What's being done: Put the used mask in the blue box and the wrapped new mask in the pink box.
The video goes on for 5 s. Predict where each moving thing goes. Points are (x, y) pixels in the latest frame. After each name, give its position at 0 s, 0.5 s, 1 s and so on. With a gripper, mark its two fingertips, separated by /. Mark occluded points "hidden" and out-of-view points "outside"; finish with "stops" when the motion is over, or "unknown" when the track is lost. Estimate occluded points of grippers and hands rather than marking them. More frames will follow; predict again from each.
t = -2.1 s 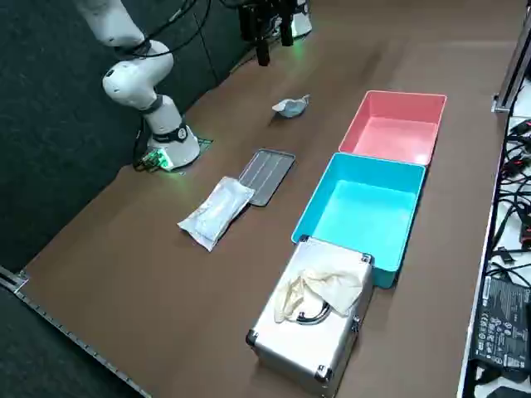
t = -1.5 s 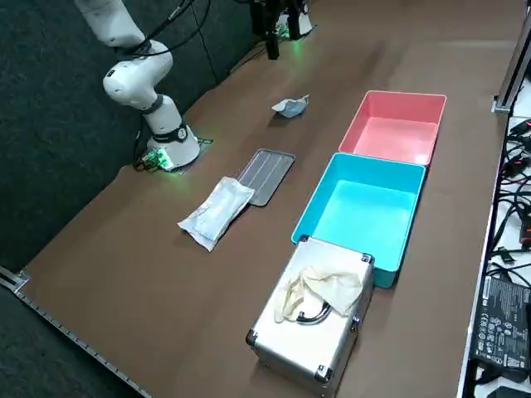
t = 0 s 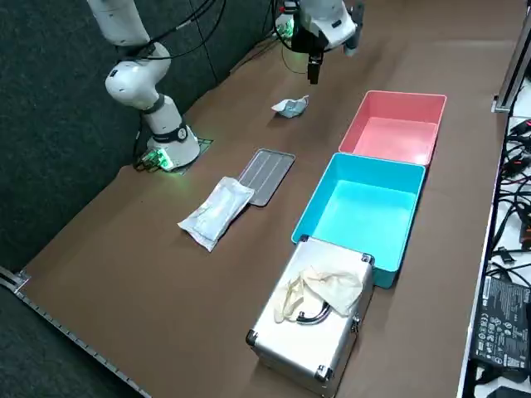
crumpled blue face mask: (291, 107) (291, 107) (291, 107) (291, 107) (291, 107) (291, 107) (292, 107) (293, 107) (295, 107) (298, 105) (302, 95)
black two-finger gripper: (314, 83)/(316, 67) (309, 89)/(312, 75) (304, 97)/(308, 83) (299, 105)/(302, 92) (295, 110)/(298, 97) (290, 114)/(295, 101) (291, 114)/(294, 103) (291, 113)/(294, 106) (291, 112)/(294, 108) (295, 108)/(297, 104) (298, 98)/(301, 94)

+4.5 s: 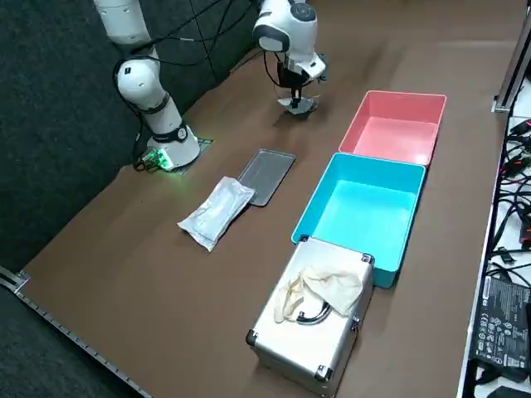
crumpled blue face mask: (298, 105) (302, 95) (309, 86) (327, 87) (345, 88) (352, 133) (359, 178) (358, 209) (356, 222) stops
black two-finger gripper: (295, 108)/(297, 104) (298, 98)/(301, 94) (303, 91)/(306, 86) (316, 92)/(318, 88) (329, 93)/(331, 89) (334, 137)/(337, 133) (339, 182)/(343, 177) (336, 212)/(346, 199) (330, 216)/(344, 196) (322, 196)/(339, 172) (301, 175)/(319, 156)

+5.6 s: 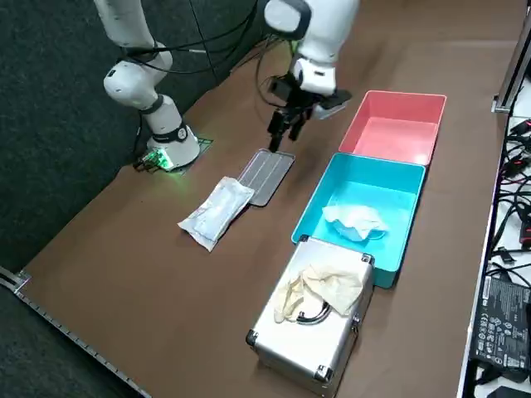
plastic-wrapped face mask: (217, 212) (217, 212) (217, 212) (217, 212) (217, 212) (217, 212) (216, 213) (216, 213) (215, 214) (216, 197) (217, 176)
black two-finger gripper: (273, 151)/(293, 139) (245, 158)/(262, 148) (238, 169)/(255, 158) (232, 179)/(248, 168) (226, 189)/(242, 177) (224, 194)/(241, 182) (224, 196)/(238, 186) (225, 197)/(234, 190) (226, 198)/(230, 194) (225, 176)/(228, 173) (223, 150)/(226, 147)

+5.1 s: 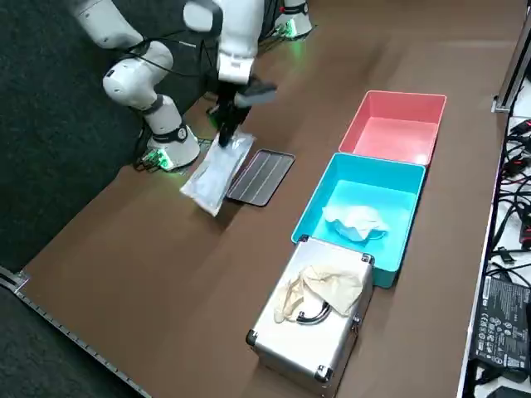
plastic-wrapped face mask: (217, 172) (263, 131) (322, 106) (349, 106) (370, 111) (387, 117) (388, 125) (389, 134) (389, 138) stops
black two-finger gripper: (222, 146)/(226, 143) (265, 103)/(268, 99) (321, 79)/(324, 76) (348, 80)/(351, 77) (370, 86)/(373, 82) (387, 90)/(391, 86) (381, 85)/(391, 77) (375, 80)/(391, 68) (362, 76)/(381, 59) (341, 71)/(360, 52) (318, 68)/(338, 48)

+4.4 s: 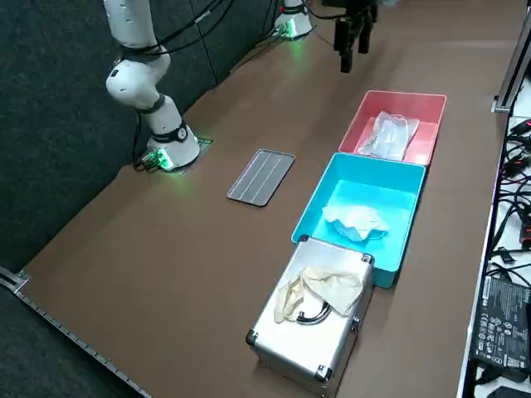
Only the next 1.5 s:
black two-finger gripper: (345, 72)/(363, 53) (322, 68)/(342, 49) (299, 64)/(320, 44) (276, 61)/(298, 40)

